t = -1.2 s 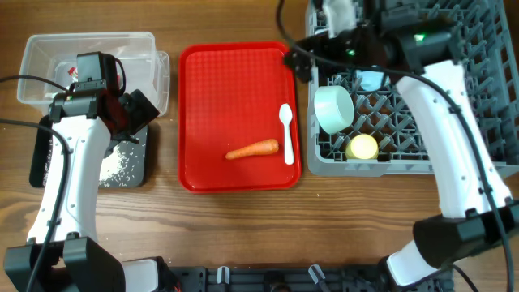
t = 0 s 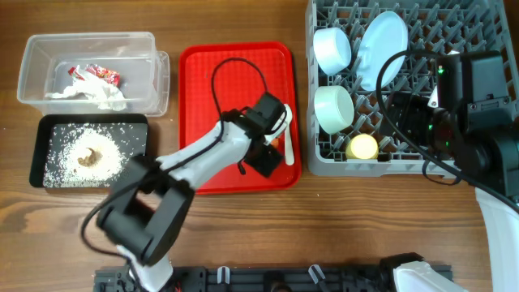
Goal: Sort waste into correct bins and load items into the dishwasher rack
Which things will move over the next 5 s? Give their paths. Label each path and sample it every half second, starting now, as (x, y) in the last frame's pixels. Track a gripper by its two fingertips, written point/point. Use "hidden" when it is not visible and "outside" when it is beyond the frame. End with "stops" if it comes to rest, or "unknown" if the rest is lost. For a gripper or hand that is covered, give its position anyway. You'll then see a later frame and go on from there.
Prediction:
orange carrot: (253, 149) (230, 142) (152, 139) (106, 157) (108, 158) (108, 158) hidden hidden hidden hidden hidden
white plastic spoon: (286, 134) (286, 134) (286, 134) (286, 134) (286, 134) (286, 134) (286, 134) (286, 134) (282, 135) (279, 138) (333, 128)
robot's left gripper: (244, 147)/(270, 168) (252, 152)/(256, 154) (113, 120)/(117, 116) (106, 166)/(112, 138) (132, 128)/(167, 109) (152, 141)/(184, 118) (142, 132)/(176, 107) (131, 128)/(165, 102) stops
robot's right gripper: (388, 110)/(442, 121) (389, 110)/(442, 122) (389, 110)/(442, 122) (384, 100)/(437, 112) (277, 109)/(308, 108) (272, 128)/(296, 128) (276, 130)/(299, 130) (269, 125)/(292, 124) (270, 132)/(285, 132) (274, 135)/(275, 135) (363, 73)/(364, 73)

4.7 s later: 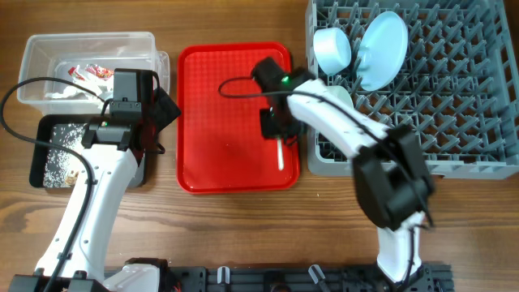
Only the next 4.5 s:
white plastic spoon: (279, 139) (370, 120) (386, 115) stops
robot's left gripper: (130, 130)/(164, 104) (130, 130)/(164, 104) (130, 130)/(164, 104) (130, 130)/(164, 104) (130, 130)/(164, 104) (130, 130)/(164, 104) (130, 130)/(164, 104) (127, 135)/(161, 108) (138, 171)/(166, 152) (131, 159)/(163, 147)
robot's right gripper: (278, 135)/(279, 135) (406, 93)/(407, 94) (395, 97)/(396, 119) (381, 62)/(417, 88) (380, 96)/(429, 99) (362, 155)/(405, 149) (361, 151)/(401, 146) stops

